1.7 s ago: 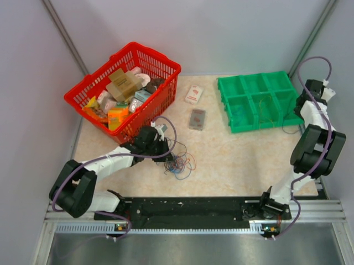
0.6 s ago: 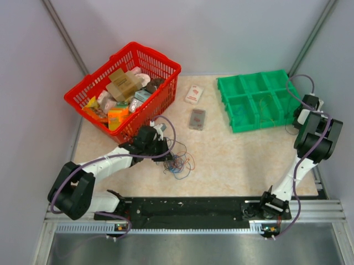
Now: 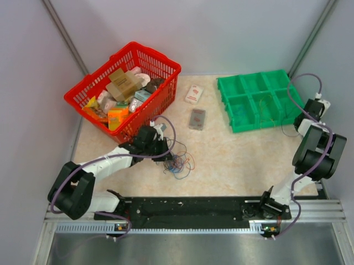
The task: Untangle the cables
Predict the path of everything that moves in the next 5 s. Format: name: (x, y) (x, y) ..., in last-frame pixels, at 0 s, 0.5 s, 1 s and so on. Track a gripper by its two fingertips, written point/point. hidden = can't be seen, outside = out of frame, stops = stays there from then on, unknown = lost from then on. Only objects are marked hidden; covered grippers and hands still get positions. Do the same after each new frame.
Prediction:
black cable: (289, 120) (288, 111) (287, 105) hidden hidden (284, 105) stops
blue cable: (176, 164) (176, 164) (176, 164) (176, 163) (176, 163) (176, 161) (176, 164) (174, 166) (193, 145) (186, 150) (189, 139)
blue cable: (179, 167) (179, 167) (179, 167) (179, 167) (179, 166) (178, 164) (178, 167) (176, 168) (196, 146) (186, 155) (191, 139)
blue cable: (176, 165) (176, 165) (176, 165) (176, 165) (176, 164) (175, 162) (175, 164) (174, 166) (193, 146) (188, 147) (190, 137)
orange cable: (183, 162) (183, 162) (183, 162) (182, 161) (182, 161) (181, 159) (181, 161) (180, 163) (193, 142) (191, 138) (190, 128)
dark brown cable: (175, 158) (175, 158) (175, 158) (175, 158) (175, 157) (176, 156) (175, 158) (175, 161) (195, 145) (189, 146) (191, 136)
black cable: (178, 161) (178, 161) (178, 161) (178, 160) (178, 160) (177, 159) (177, 161) (176, 165) (197, 148) (191, 147) (198, 141)
robot's left gripper: (172, 159)/(173, 159) (172, 159)/(173, 159) (172, 158)/(173, 158) (172, 158)/(173, 158) (173, 158)/(174, 158) (174, 154)/(175, 154) (174, 158)/(175, 158) (174, 157)/(175, 157) (170, 162)/(178, 161) (179, 148)/(189, 151) (182, 147)/(183, 147)
robot's right gripper: (304, 128)/(304, 128) (300, 105)/(300, 105) (289, 107)/(289, 107) (283, 105)/(294, 107) (254, 102)/(266, 105) (192, 161)/(198, 158) (181, 150)/(185, 146) (182, 151)/(183, 151) (192, 124)/(192, 124) (192, 121)/(192, 121) (192, 115)/(192, 115)

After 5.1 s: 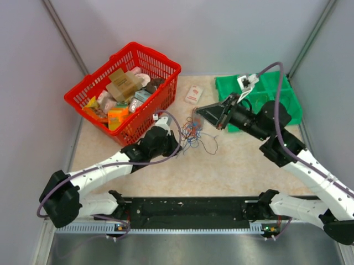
blue cable: (191, 134) (196, 129) (191, 127) (193, 125) (193, 129) (179, 146) (168, 156) (142, 136) (136, 105) (145, 108) (157, 112)
blue cable: (194, 134) (198, 130) (193, 128) (196, 125) (195, 126) (192, 147) (191, 162) (179, 173) (175, 180) stops
blue cable: (191, 133) (196, 126) (191, 124) (193, 123) (195, 124) (196, 140) (198, 153) (186, 162) (181, 165) stops
orange cable: (191, 125) (194, 118) (190, 114) (191, 112) (196, 109) (220, 111) (236, 112) (197, 143) (179, 162) stops
dark brown cable: (193, 133) (195, 129) (189, 127) (193, 125) (194, 127) (190, 145) (188, 157) (175, 169) (171, 173) stops
black cable: (201, 139) (200, 134) (192, 129) (201, 131) (202, 133) (199, 152) (199, 165) (190, 171) (185, 172) stops
robot's left gripper: (181, 147)/(181, 147) (174, 152)/(184, 156) (185, 143)/(194, 149) (192, 142)/(200, 146) (199, 142)/(199, 142) (162, 162)/(162, 162) (138, 151)/(138, 151) (107, 91)/(107, 91) (122, 48)/(122, 48) (134, 47)/(134, 47) (157, 69)/(157, 69)
robot's right gripper: (196, 109)/(196, 108) (205, 88)/(205, 88) (199, 91)/(199, 91) (196, 89)/(196, 89) (199, 85)/(199, 85) (255, 58)/(256, 58) (276, 65)/(276, 65) (224, 94)/(224, 94) (212, 144)/(212, 144) (199, 126)/(211, 118) (163, 123)/(168, 106)

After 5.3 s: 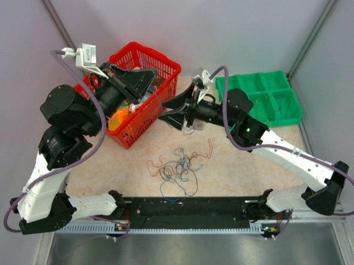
blue cable: (164, 105) (169, 115) (174, 125) (213, 94) (238, 99) (237, 111) (237, 113) hidden hidden (237, 113) (237, 113)
blue cable: (176, 181) (176, 181) (176, 181) (176, 181) (176, 181) (176, 181) (176, 181) (176, 181) (176, 181) (176, 179) (180, 170)
robot's left gripper: (155, 69)/(155, 69) (158, 71)/(158, 71) (158, 75)/(161, 75) (145, 125)/(163, 127) (156, 149)/(172, 150) (161, 153)/(176, 154) (167, 155)/(182, 156) (172, 162)/(187, 164) (176, 160)/(187, 162) (166, 162)/(180, 162) (163, 169)/(169, 168)
robot's right gripper: (157, 115)/(162, 104) (156, 109)/(158, 106) (161, 106)/(162, 106) (223, 72)/(223, 72) (236, 70)/(236, 70) (238, 90)/(239, 90) (235, 104)/(235, 104) (230, 107)/(241, 107) (205, 159)/(215, 156) (197, 166)/(201, 164) (200, 129)/(200, 129)

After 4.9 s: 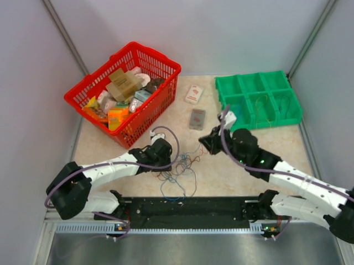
blue cable: (177, 177) (196, 128) (253, 77) (251, 113) (237, 111) (254, 69) (248, 70) (243, 71) (241, 85) (238, 99) (236, 108)
orange cable: (179, 164) (170, 163) (165, 162) stops
dark brown cable: (173, 173) (173, 165) (167, 165) stops
black cable: (185, 168) (188, 150) (189, 158) (189, 161) stops
robot's left gripper: (163, 168)/(171, 167) (163, 167)/(163, 167) (154, 165)/(154, 165) (151, 161)/(151, 161) stops
robot's right gripper: (200, 138)/(200, 138) (222, 59)/(222, 59) (301, 1)/(302, 1) (259, 57)/(260, 57) (276, 44)/(276, 44) outside outside (275, 12)/(275, 12) (268, 45)/(268, 45) (268, 66)/(268, 66) (264, 94)/(264, 94)

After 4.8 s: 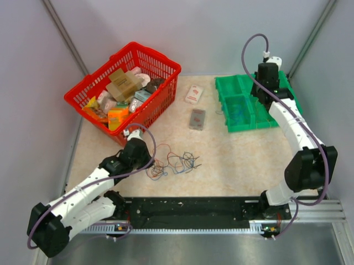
blue cable: (235, 109) (238, 105) (234, 106) (230, 109) (228, 112) (227, 113) (228, 113) hidden (236, 112) stops
robot's right gripper: (259, 89)/(259, 89) (277, 73)/(277, 73) (267, 78)/(267, 78) (254, 91)/(254, 91) (240, 103)/(250, 103) (209, 106)/(221, 109) (208, 113)/(217, 120) (216, 111)/(217, 112) (237, 98)/(237, 98) (218, 111)/(219, 111) (232, 109)/(232, 109)

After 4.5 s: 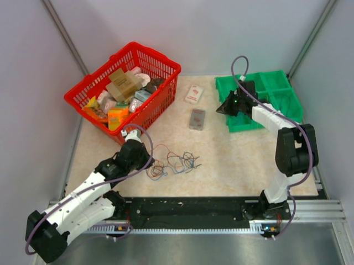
blue cable: (175, 169) (175, 169) (175, 169) (175, 169) (175, 169) (175, 169) (176, 168) (178, 166) (180, 167) (194, 147) (205, 144)
orange cable: (164, 161) (164, 161) (164, 161) (164, 161) (164, 162) (165, 162) (163, 163) (162, 162) (164, 168) (164, 173) (164, 174)
dark brown cable: (165, 166) (165, 166) (165, 166) (165, 166) (166, 166) (167, 166) (167, 165) (166, 159) (171, 150) (236, 73) (256, 82)
robot's left gripper: (153, 160)/(153, 160) (152, 159)/(152, 159) (153, 160)/(153, 160) (153, 161)/(153, 161) (159, 159)/(159, 159) (163, 158)/(163, 158) (164, 148)/(164, 148) (152, 137)/(161, 135) (168, 151)/(176, 151) (170, 161)/(178, 160) (164, 156)/(173, 155)
robot's right gripper: (218, 111)/(218, 111) (233, 109)/(233, 109) (243, 109)/(243, 109) (236, 113)/(236, 113) (235, 108)/(248, 111) (190, 158)/(198, 150) (166, 167)/(170, 157) (159, 153)/(159, 153) (156, 122)/(156, 122) (232, 32)/(232, 32) (242, 40)/(242, 40)

